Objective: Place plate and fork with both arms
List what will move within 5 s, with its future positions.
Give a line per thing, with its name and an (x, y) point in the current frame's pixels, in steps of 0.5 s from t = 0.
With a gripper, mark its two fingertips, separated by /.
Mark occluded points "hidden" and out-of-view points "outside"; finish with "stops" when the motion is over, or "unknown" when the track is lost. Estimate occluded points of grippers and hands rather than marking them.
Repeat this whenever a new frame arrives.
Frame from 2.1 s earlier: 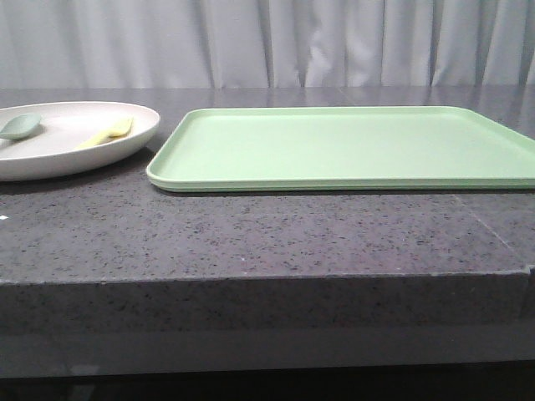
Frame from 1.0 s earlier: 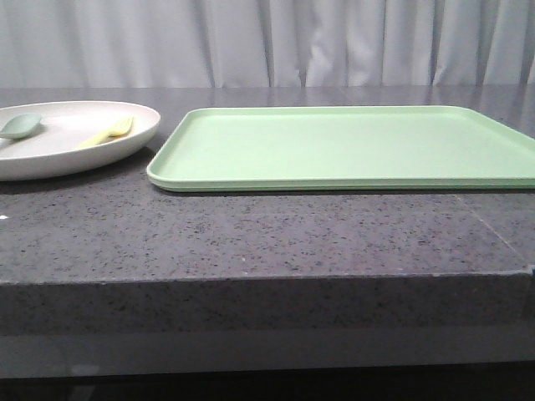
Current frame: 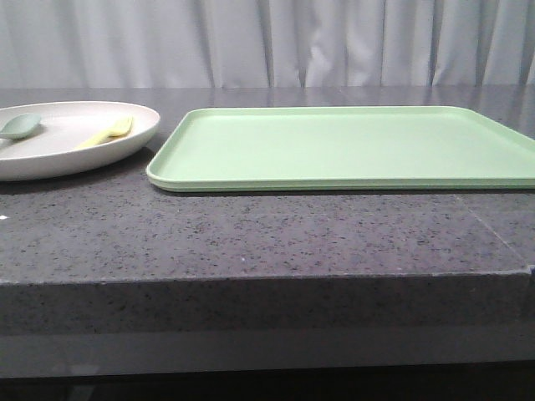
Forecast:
pale pink plate: (65, 140) (65, 140) (65, 140) (65, 140) (65, 140) (65, 140) (65, 140) (65, 140) (66, 141) (67, 141) (74, 130)
yellow fork: (105, 134) (105, 134) (105, 134) (105, 134) (105, 134) (105, 134) (105, 134) (105, 134) (106, 134) (106, 135) (117, 126)
pale green spoon: (15, 129) (15, 129) (15, 129) (15, 129) (15, 129) (15, 129) (15, 129) (15, 129) (16, 129) (17, 129) (23, 119)

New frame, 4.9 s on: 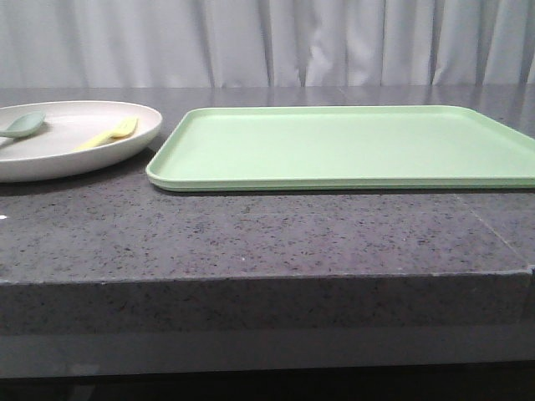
pale pink plate: (69, 140) (98, 86) (200, 67) (275, 89) (314, 112) (314, 124) (313, 131) stops
yellow fork: (108, 135) (155, 84) (258, 65) (323, 88) (354, 113) (354, 124) (354, 131) stops
pale green spoon: (18, 128) (45, 78) (154, 58) (224, 81) (259, 105) (262, 116) (263, 123) stops
robot's left gripper: outside outside (100, 69)/(103, 67) (189, 108)/(191, 106) (222, 147)/(225, 145) (221, 148)/(225, 145) (209, 152)/(237, 134) (193, 113)/(227, 94) (107, 8)/outside outside outside

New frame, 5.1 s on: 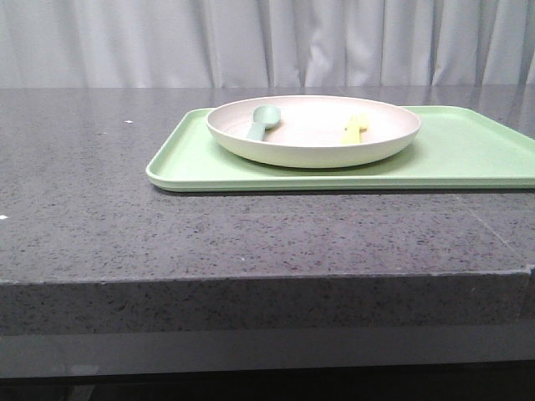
robot's right gripper: outside outside outside outside (375, 69)/(423, 73) (342, 93)/(385, 97) (352, 113)/(387, 115) (351, 133)/(386, 134) (355, 134)/(372, 135) (355, 134)/(371, 135) (360, 123)/(376, 124)

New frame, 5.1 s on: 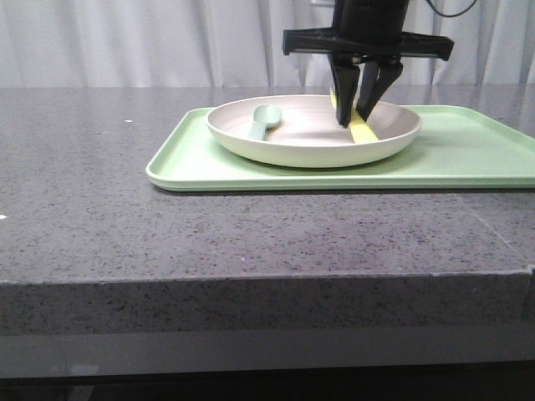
yellow fork: (357, 122) (395, 46) (483, 4) (509, 89) (487, 146) stops
robot's right gripper: (360, 120)/(376, 121) (399, 39)/(416, 41) outside (514, 90)/(533, 91) (492, 137)/(513, 138) (492, 113)/(524, 115) (518, 6)/outside outside outside outside outside

